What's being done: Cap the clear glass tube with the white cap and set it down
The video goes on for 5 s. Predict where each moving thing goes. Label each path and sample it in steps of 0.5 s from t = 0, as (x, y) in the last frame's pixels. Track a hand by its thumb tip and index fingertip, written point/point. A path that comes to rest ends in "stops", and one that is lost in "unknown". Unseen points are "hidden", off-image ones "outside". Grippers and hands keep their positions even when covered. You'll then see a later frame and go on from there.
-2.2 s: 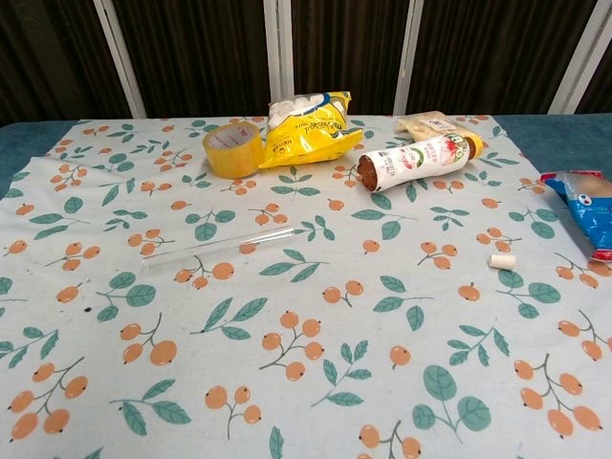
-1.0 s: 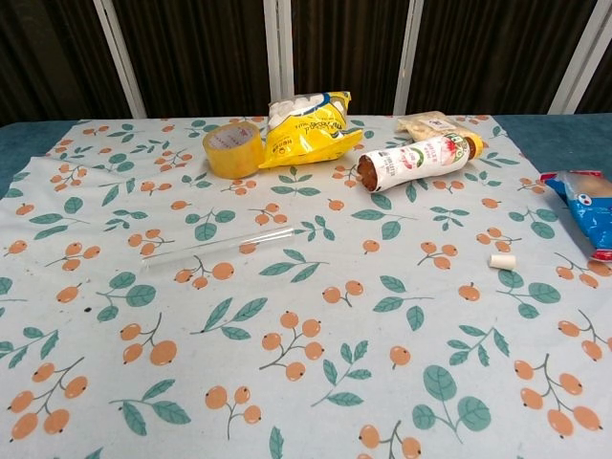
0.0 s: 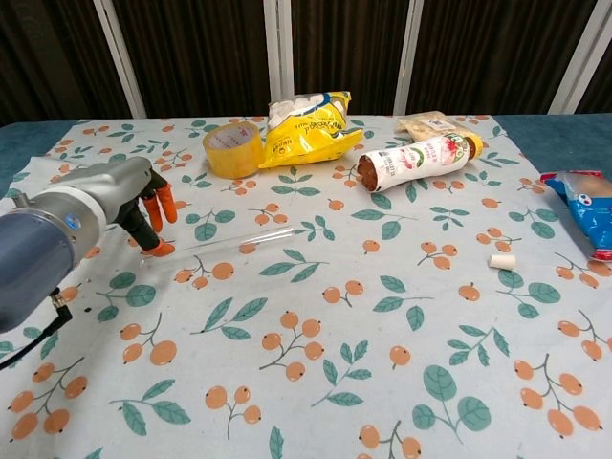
clear glass tube: (218, 248) (218, 248) (218, 248) (217, 247) (217, 234) (214, 208) (180, 180) (166, 142) (162, 119) (160, 105) (166, 111)
left robot hand: (173, 249)/(173, 221) (200, 254)/(198, 231) (206, 260)/(203, 238) (209, 264)/(203, 245) (212, 249)/(206, 230) (201, 223)/(200, 201) (163, 198)/(162, 176) (149, 166)/(148, 142) (144, 142)/(144, 119) (143, 128)/(143, 104) (148, 134)/(150, 110)
right robot hand: outside outside outside outside outside outside outside outside outside (534, 245)/(522, 205) (512, 265)/(507, 233)

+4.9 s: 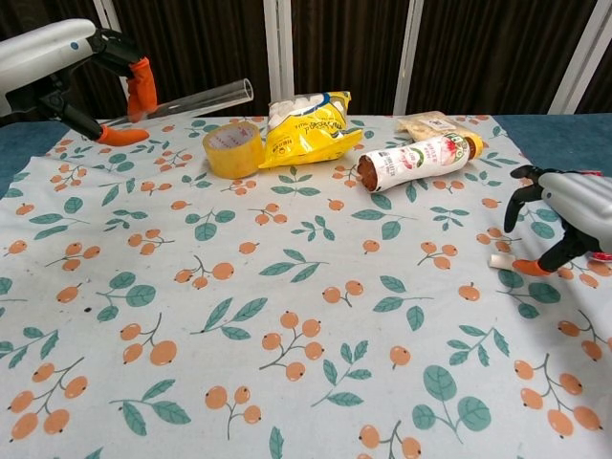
clear glass tube: (165, 113) (166, 106) (164, 104) (164, 103) (176, 102) (216, 94) (249, 79) (271, 84) (279, 89) (282, 90) (288, 95)
white cap: (502, 261) (502, 261) (502, 261) (502, 259) (502, 240) (500, 148) (498, 89) (477, 44) (453, 23) (437, 33) (421, 38)
left robot hand: (148, 135)/(150, 111) (148, 129)/(151, 105) (147, 127)/(150, 103) (146, 125)/(149, 102) (157, 124)/(160, 101) (198, 119)/(199, 95) (234, 108)/(230, 86) (256, 113)/(251, 92) (263, 116)/(258, 94) (266, 116)/(261, 96) (273, 121)/(267, 100)
right robot hand: (514, 265)/(508, 230) (508, 268)/(506, 241) (506, 272)/(506, 247) (505, 269)/(507, 251) (504, 250)/(507, 232) (501, 158)/(505, 137) (500, 101)/(506, 77) (481, 56)/(485, 32) (459, 35)/(460, 9) (444, 44)/(442, 18) (427, 49)/(424, 24)

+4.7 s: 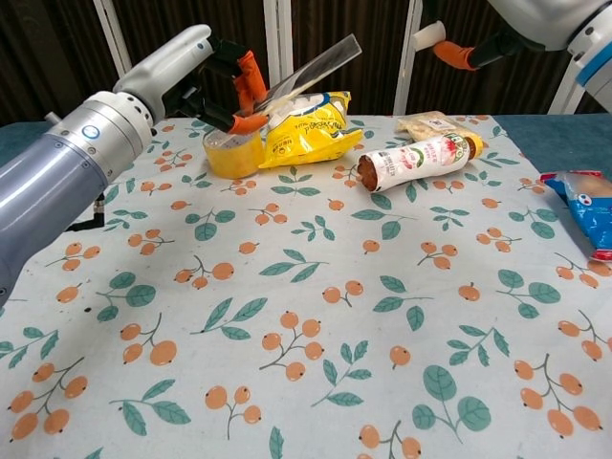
clear glass tube: (283, 93) (291, 97) (301, 100) (306, 99) (310, 99) (313, 99) (314, 100) (318, 99) (318, 97) (312, 104) (303, 113)
white cap: (428, 35) (416, 40) (410, 43) (405, 43) (404, 43) (404, 47) (404, 49) (404, 52) (403, 53) (390, 105) (379, 118)
left robot hand: (268, 119)/(262, 99) (276, 123)/(271, 102) (285, 126)/(280, 105) (291, 126)/(285, 105) (295, 126)/(289, 105) (297, 126)/(292, 105) (299, 127)/(293, 106) (304, 125)/(298, 104) (304, 122)/(298, 101) (299, 118)/(294, 95) (291, 125)/(286, 104)
right robot hand: (435, 47)/(431, 21) (422, 51)/(419, 27) (417, 53)/(413, 28) (411, 54)/(408, 29) (411, 54)/(408, 29) (410, 57)/(407, 32) (411, 59)/(408, 35) (412, 61)/(408, 37) (412, 61)/(400, 34) (423, 67)/(405, 11) (443, 76)/(429, 1)

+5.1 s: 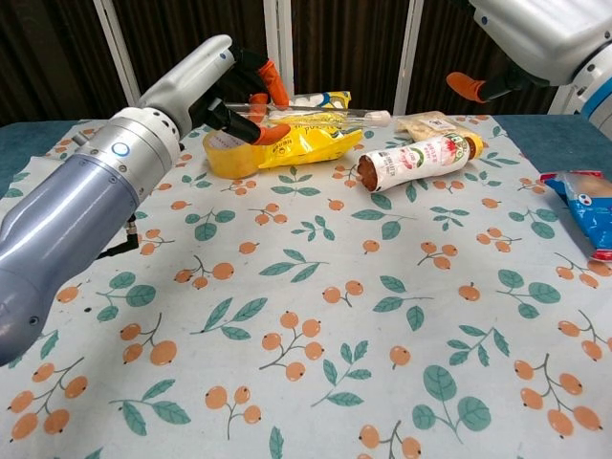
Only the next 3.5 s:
clear glass tube: (301, 115) (287, 152) (281, 195) (276, 225) (264, 235) (251, 244) (241, 254) (240, 254)
white cap: (378, 119) (362, 156) (358, 200) (352, 229) (340, 240) (327, 247) (313, 233) (314, 234)
left robot hand: (289, 127)/(284, 107) (274, 164)/(271, 143) (270, 208)/(267, 188) (265, 236)/(262, 217) (252, 246)/(250, 227) (238, 256)/(234, 237) (216, 264)/(219, 230) (176, 226)/(188, 146)
right robot hand: (447, 77)/(435, 0) (473, 69)/(464, 0) (488, 70)/(478, 0) (492, 76)/(483, 0) (491, 79)/(481, 0) (487, 80)/(477, 0) (489, 78)/(481, 0) (559, 99)/(558, 0)

